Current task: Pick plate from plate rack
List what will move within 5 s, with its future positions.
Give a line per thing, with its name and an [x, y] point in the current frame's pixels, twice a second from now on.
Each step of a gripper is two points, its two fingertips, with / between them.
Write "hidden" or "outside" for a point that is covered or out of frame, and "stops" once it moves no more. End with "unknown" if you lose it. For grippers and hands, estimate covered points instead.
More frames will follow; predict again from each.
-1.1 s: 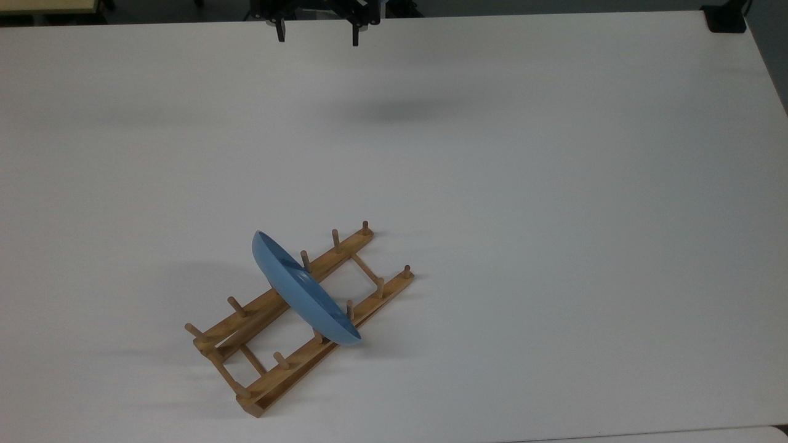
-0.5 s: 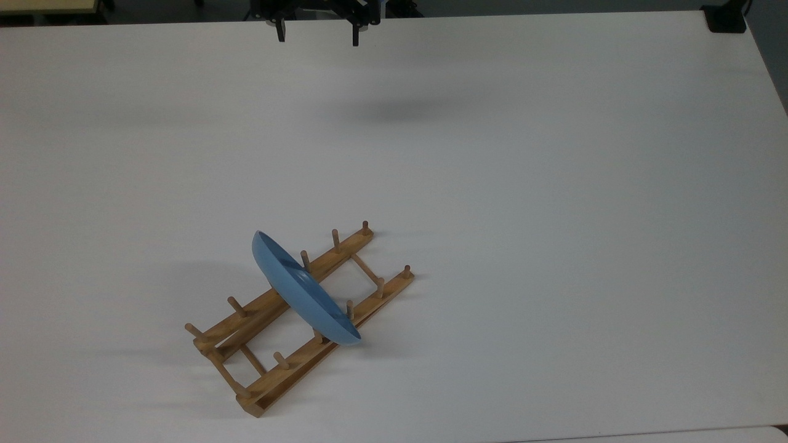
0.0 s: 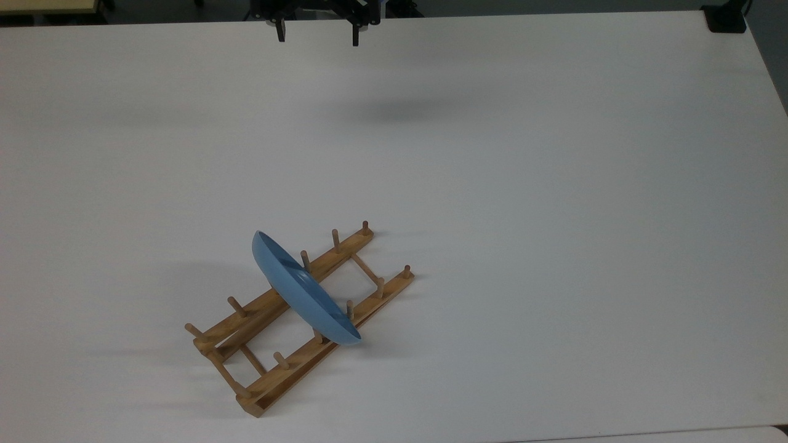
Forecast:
gripper: [286, 38]/[353, 41] [286, 37]/[353, 41] [275, 49]/[345, 54] [234, 132]/[305, 141] [216, 205]/[268, 218] [222, 225]/[254, 235] [228, 225]/[262, 236] [241, 230]/[272, 239] [242, 235]/[267, 243] [240, 239]/[261, 245] [246, 251]/[252, 253]

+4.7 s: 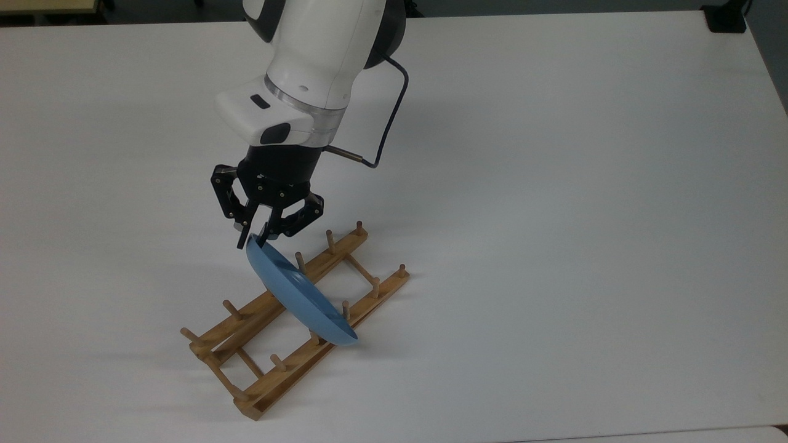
blue plate: [302, 289] [300, 295] [290, 292] [286, 272] [321, 242] [374, 187] [397, 124] [388, 102] [382, 109] stops
gripper: [241, 245]/[258, 250] [245, 251]/[250, 253] [233, 245]/[238, 247] [214, 213]/[219, 215] [256, 199]/[261, 200] [317, 153]/[322, 153] [338, 124]/[342, 122] [340, 124]/[342, 121] [338, 135]/[340, 132] [315, 144]/[337, 129] [301, 131]/[345, 112]

